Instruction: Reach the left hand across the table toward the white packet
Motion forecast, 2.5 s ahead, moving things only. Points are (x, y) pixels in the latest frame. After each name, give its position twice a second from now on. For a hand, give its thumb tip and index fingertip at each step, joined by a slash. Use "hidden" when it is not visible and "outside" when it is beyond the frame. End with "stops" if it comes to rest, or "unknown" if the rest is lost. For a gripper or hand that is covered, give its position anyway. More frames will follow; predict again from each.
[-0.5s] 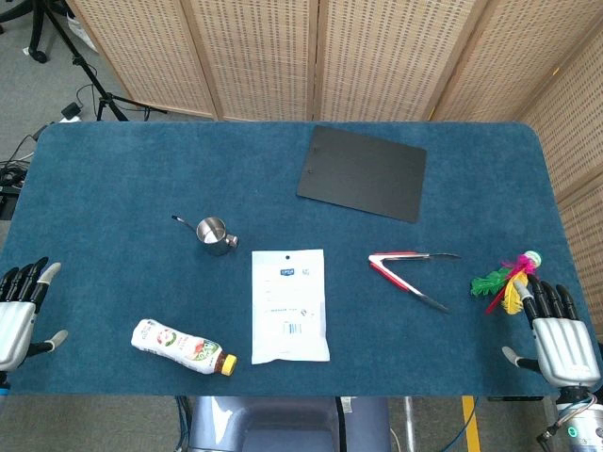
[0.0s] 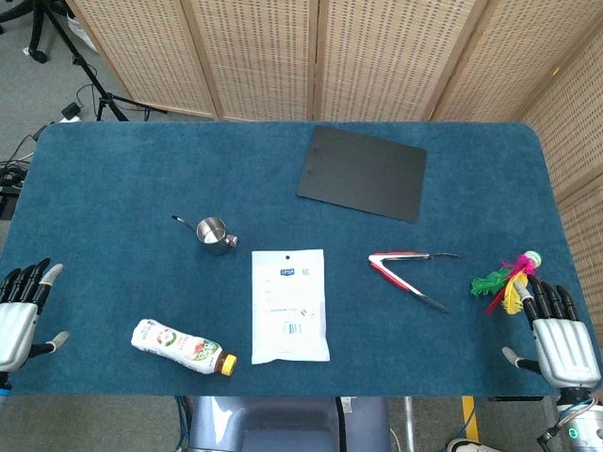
left robot hand: (67, 333)/(61, 266) (77, 320)/(77, 258) (120, 294)/(145, 249) (183, 285)/(216, 260) (226, 292)/(259, 277) (246, 302)/(275, 295)

